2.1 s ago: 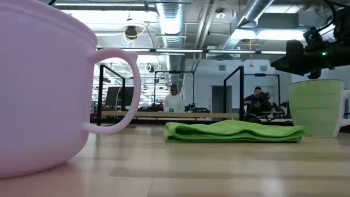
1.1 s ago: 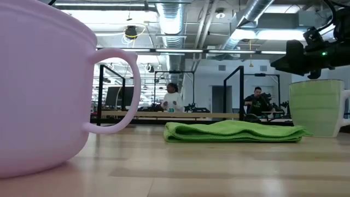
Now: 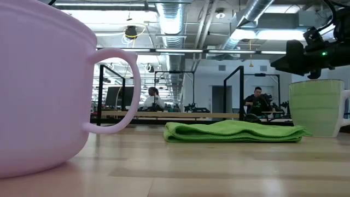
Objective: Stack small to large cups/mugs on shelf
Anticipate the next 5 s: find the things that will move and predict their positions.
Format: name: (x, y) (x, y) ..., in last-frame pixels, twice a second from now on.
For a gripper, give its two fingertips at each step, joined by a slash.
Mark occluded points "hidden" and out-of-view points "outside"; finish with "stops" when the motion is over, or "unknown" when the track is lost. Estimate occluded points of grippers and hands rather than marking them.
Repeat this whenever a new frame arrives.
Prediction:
robot's left gripper: (94, 61)/(96, 60) (94, 61)/(96, 60) (94, 61)/(96, 60) (94, 61)/(96, 60) (94, 61)/(96, 60) (93, 61)/(96, 60) (93, 61)/(95, 60) (93, 61)/(95, 60) (91, 32)/(90, 29) (95, 12)/(92, 7) (94, 19)/(91, 11)

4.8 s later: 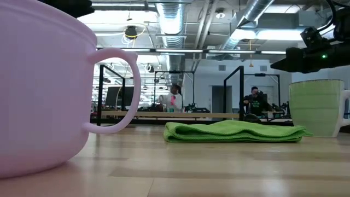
robot's left gripper: (94, 11)/(92, 5) (94, 22)/(86, 8) (77, 45)/(70, 28) (49, 57)/(48, 40) (26, 60)/(24, 45) (13, 65)/(19, 56) (14, 76)/(20, 74) (14, 79)/(18, 78) (13, 79)/(15, 78) (20, 80)/(26, 80) (20, 79)/(27, 80)

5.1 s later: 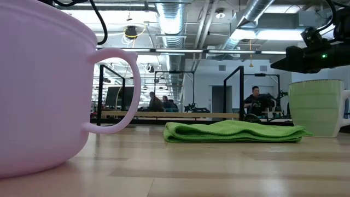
yellow ceramic mug: hidden hidden hidden hidden hidden hidden (98, 47) (112, 51) (125, 55) (129, 62) (132, 68)
robot's left gripper: (20, 79)/(27, 80) (22, 80)/(25, 80) (26, 80)/(27, 80) (27, 79)/(27, 79) (34, 79)/(34, 79) (67, 55)/(67, 55) (94, 37)/(94, 37) (111, 36)/(111, 36) (132, 45)/(132, 45) (133, 51)/(133, 51) (141, 56)/(141, 56)

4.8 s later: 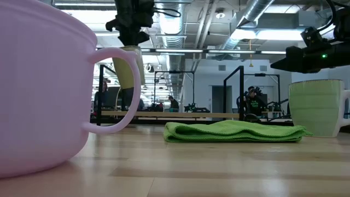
yellow ceramic mug: (129, 67) (136, 69) (137, 73) (132, 80) (133, 86) (133, 87) (133, 91) (136, 92) (138, 92) (139, 93) (141, 93)
robot's left gripper: (134, 56)/(134, 56) (141, 56)/(141, 56) (144, 62)/(144, 62) (142, 68)/(142, 68) (142, 74)/(142, 74) (144, 74)/(144, 74) (144, 81)/(143, 81) (148, 82)/(147, 82) (150, 82)/(149, 82) (154, 82)/(152, 82) (155, 82)/(153, 82)

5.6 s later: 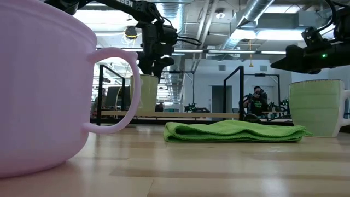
robot's left gripper: (157, 82)/(151, 82) (154, 82)/(146, 82) (151, 72)/(143, 71) (161, 36)/(156, 35) outside outside outside (85, 13)/(83, 6) (89, 36)/(89, 30) (95, 50)/(95, 46) (95, 56)/(96, 53)
robot's right gripper: (271, 67)/(276, 68) (271, 67)/(276, 68) (271, 67)/(276, 68) (270, 66)/(276, 68) (270, 66)/(275, 68) (268, 64)/(272, 67) (267, 61)/(270, 64) (266, 58)/(268, 62) (266, 57)/(268, 62) (266, 59)/(268, 64) (272, 39)/(271, 46)

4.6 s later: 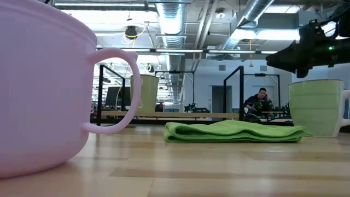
robot's left gripper: (95, 53)/(96, 49) (95, 57)/(96, 53) (94, 61)/(96, 57) (94, 65)/(95, 62) (93, 66)/(95, 63) (92, 67)/(95, 64) (92, 69)/(94, 66) stops
robot's right gripper: (266, 58)/(267, 63) (271, 33)/(270, 40) (273, 40)/(269, 45) (271, 40)/(266, 46) (271, 40)/(266, 48) (293, 51)/(278, 56) (306, 58)/(285, 65) (309, 83)/(288, 87) (312, 95)/(291, 97) (306, 95)/(286, 97) (305, 96)/(285, 97)

